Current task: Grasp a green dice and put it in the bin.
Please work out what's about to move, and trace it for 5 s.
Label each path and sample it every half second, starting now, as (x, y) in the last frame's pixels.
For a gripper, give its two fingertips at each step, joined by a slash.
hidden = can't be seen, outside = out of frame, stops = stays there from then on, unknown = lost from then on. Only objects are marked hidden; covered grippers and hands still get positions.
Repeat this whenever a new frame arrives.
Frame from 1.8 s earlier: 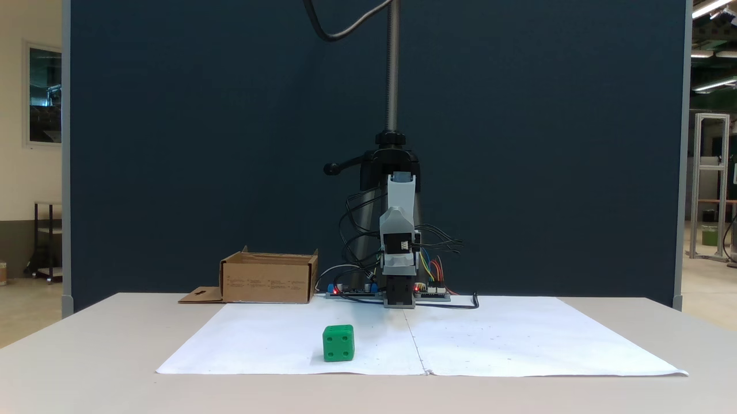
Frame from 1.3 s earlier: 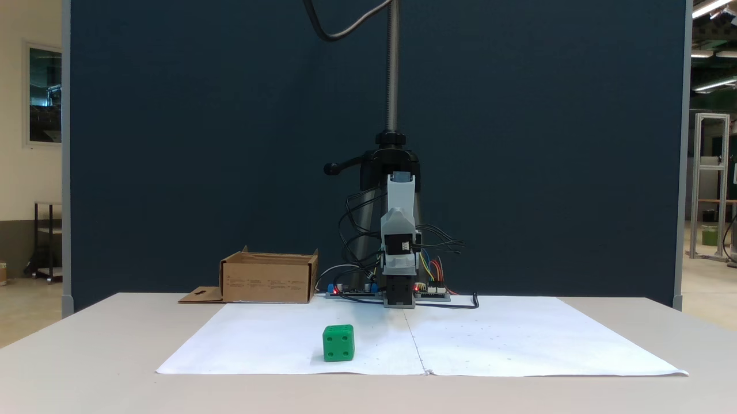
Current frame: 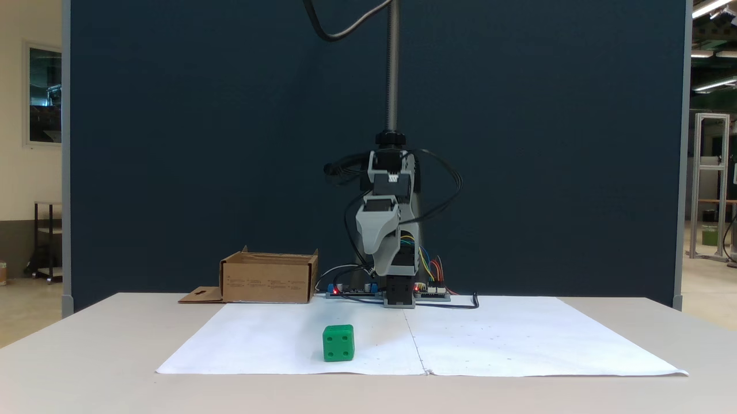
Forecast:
gripper: (378, 203)/(379, 238) (339, 212)/(351, 239) (313, 243)/(337, 264) (293, 268)/(322, 287) (294, 307)/(325, 319) (289, 318)/(322, 330) (293, 329)/(325, 342) (292, 335)/(324, 349) (295, 343)/(323, 354) (297, 346)/(321, 356) (298, 349)/(315, 357)

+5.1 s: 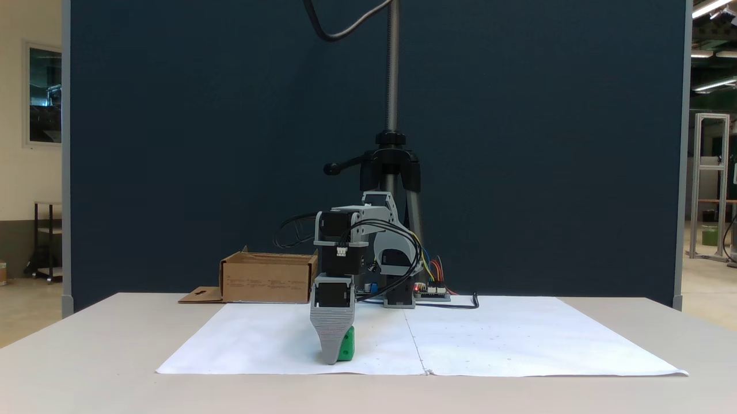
green dice: (339, 343) (330, 297) (304, 251) (271, 217) (270, 210) (269, 230) (266, 266) hidden hidden hidden hidden
gripper: (298, 349)/(315, 357) (289, 326)/(306, 336) (253, 182)/(266, 201) (202, 174)/(214, 190) (221, 180)/(231, 192) (224, 211)/(232, 221) (219, 230)/(229, 243) (213, 223)/(226, 240) (206, 138)/(221, 168) (324, 135)/(333, 171) (394, 213)/(396, 244)

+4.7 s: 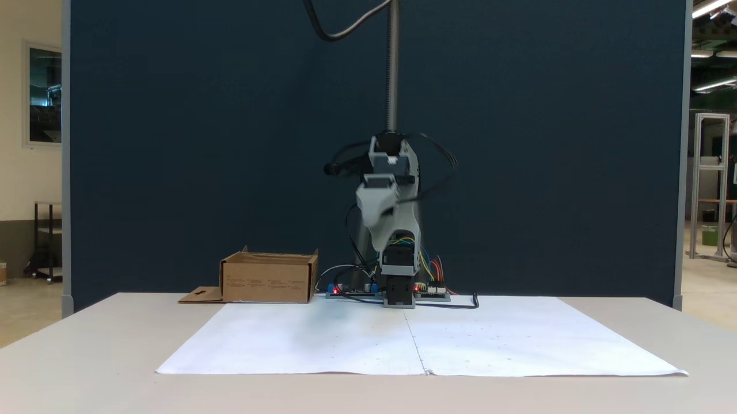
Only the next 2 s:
gripper: (366, 169)/(371, 203) (402, 232)/(403, 263) (408, 246)/(409, 280) (410, 210)/(411, 246) (408, 186)/(410, 220)

